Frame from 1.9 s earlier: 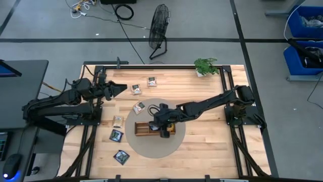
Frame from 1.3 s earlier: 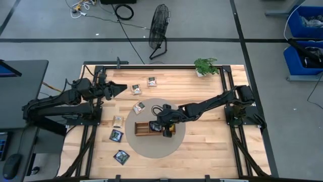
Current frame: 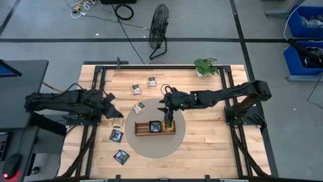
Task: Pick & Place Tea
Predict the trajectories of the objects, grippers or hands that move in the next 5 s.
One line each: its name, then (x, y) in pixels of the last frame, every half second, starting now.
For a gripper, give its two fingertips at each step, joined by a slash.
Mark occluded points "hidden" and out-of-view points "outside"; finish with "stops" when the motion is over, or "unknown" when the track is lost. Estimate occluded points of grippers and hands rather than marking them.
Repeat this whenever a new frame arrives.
dark blue tea packet: (116, 135) (116, 135) (116, 135) (116, 136) (117, 137) (118, 138) (118, 139) (120, 139) (128, 131) (137, 124) (152, 122)
robot's left gripper: (122, 115)/(123, 117) (120, 128)/(122, 132) (110, 130)/(114, 134) (111, 125)/(115, 128) (113, 130)/(117, 133) (115, 132)/(119, 135) (114, 135)/(116, 136) (116, 136)/(116, 136) (121, 134)/(121, 134) (131, 120)/(131, 120) (147, 118)/(147, 118)
robot's right gripper: (157, 109)/(159, 103) (159, 105)/(161, 99) (159, 107)/(161, 101) (159, 107)/(161, 101) (159, 107)/(161, 101) (159, 107)/(161, 101) (160, 107)/(162, 101) (160, 109)/(162, 103) (157, 113)/(158, 108) (155, 113)/(155, 109) (157, 116)/(157, 112)

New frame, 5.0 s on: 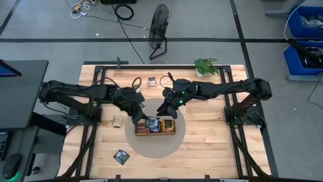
dark blue tea packet: (152, 122) (157, 120) (157, 120) (156, 106) (155, 85) (157, 71) (158, 71) (157, 73) (156, 78) (156, 88) (157, 91)
robot's left gripper: (147, 118)/(147, 118) (154, 115)/(154, 115) (154, 114)/(154, 114) (149, 98)/(150, 99) (139, 78)/(140, 81) (142, 71)/(143, 76) (153, 74)/(154, 80) (157, 77)/(157, 79) (157, 83)/(157, 83) (154, 93)/(154, 94) (156, 95)/(156, 96)
robot's right gripper: (157, 116)/(157, 112) (160, 119)/(160, 115) (161, 119)/(161, 119) (160, 111)/(160, 111) (159, 86)/(159, 86) (163, 71)/(163, 71) (162, 74)/(162, 74) (160, 76)/(160, 76) (159, 82)/(159, 80) (169, 88)/(169, 82) (162, 89)/(162, 82)

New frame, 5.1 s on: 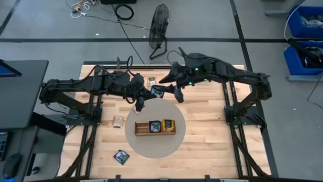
dark blue tea packet: (157, 92) (157, 92) (158, 90) (164, 89) (157, 105) (157, 116) (156, 123) (156, 125) stops
robot's left gripper: (156, 95)/(156, 96) (156, 96)/(156, 96) (155, 93)/(156, 96) (145, 89)/(149, 95) (135, 82)/(137, 88) (124, 77)/(124, 83) (123, 77)/(124, 83) (123, 77)/(124, 83) (123, 77)/(124, 83) (123, 78)/(124, 84) (121, 93)/(122, 98)
robot's right gripper: (159, 90)/(159, 82) (157, 91)/(157, 87) (158, 88)/(158, 87) (164, 87)/(164, 87) (156, 102)/(156, 102) (157, 114)/(157, 114) (153, 122)/(153, 122) (155, 125)/(155, 125) (154, 125)/(154, 125) (155, 127)/(155, 124) (154, 127)/(155, 119)

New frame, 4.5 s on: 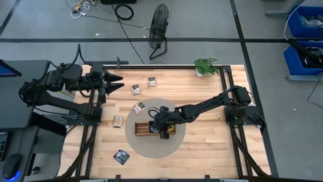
dark blue tea packet: (121, 157) (121, 157) (121, 157) (121, 157) (121, 157) (122, 157) (122, 157) (122, 157) (128, 152) (137, 136) (147, 118)
robot's left gripper: (123, 78)/(124, 84) (121, 93)/(122, 98) (120, 119)/(119, 125) (126, 134)/(124, 140) (118, 142)/(117, 148) (121, 147)/(120, 153) (121, 151)/(120, 156) (121, 153)/(121, 153) (126, 149)/(126, 149) (135, 133)/(135, 133) (144, 117)/(144, 117)
robot's right gripper: (155, 127)/(155, 124) (154, 127)/(155, 119) (158, 116)/(159, 109) (160, 115)/(161, 109) (161, 114)/(162, 108) (162, 114)/(163, 108) (163, 114)/(164, 108) (163, 114)/(165, 108) (163, 113)/(164, 107) (157, 114)/(158, 108) (156, 110)/(158, 107)

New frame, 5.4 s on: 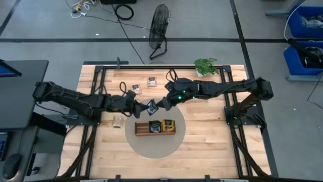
dark blue tea packet: (151, 107) (152, 104) (153, 103) (155, 102) (157, 107) (155, 118) (155, 126) stops
robot's left gripper: (149, 107)/(149, 107) (149, 104)/(150, 104) (150, 103)/(150, 103) (150, 104)/(150, 105) (137, 96)/(138, 97) (127, 87)/(128, 88) (127, 87)/(128, 88) (127, 87)/(128, 89) stops
robot's right gripper: (155, 106)/(158, 104) (156, 103)/(159, 101) (154, 101)/(156, 100) (157, 102)/(157, 101) (161, 105)/(161, 105) (156, 116)/(156, 116) (156, 128)/(156, 128) (157, 128)/(157, 128) (157, 128)/(157, 128) (157, 131)/(156, 125) (155, 126)/(155, 117)

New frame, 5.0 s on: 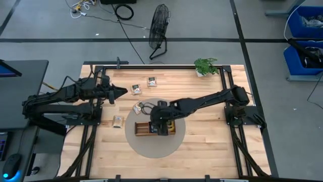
beige tea packet: (139, 108) (139, 108) (139, 108) (139, 108) (139, 108) (138, 107) (140, 107) (142, 101) (142, 86) (136, 72) (134, 69)
robot's left gripper: (127, 90)/(128, 91) (129, 93)/(130, 94) (128, 96)/(130, 98) (132, 101)/(134, 102) (132, 104)/(137, 107) (133, 105)/(137, 107) (137, 106)/(137, 106) (139, 101)/(139, 101) (138, 85)/(138, 85) (131, 73)/(131, 73) (131, 72)/(131, 72)
robot's right gripper: (155, 126)/(155, 117) (149, 115)/(150, 108) (143, 108)/(144, 100) (142, 104)/(143, 96) (146, 104)/(147, 96) (147, 106)/(148, 98) (149, 105)/(150, 97) (151, 102)/(152, 94) (152, 98)/(154, 90) (148, 87)/(152, 79) (144, 75)/(147, 69)

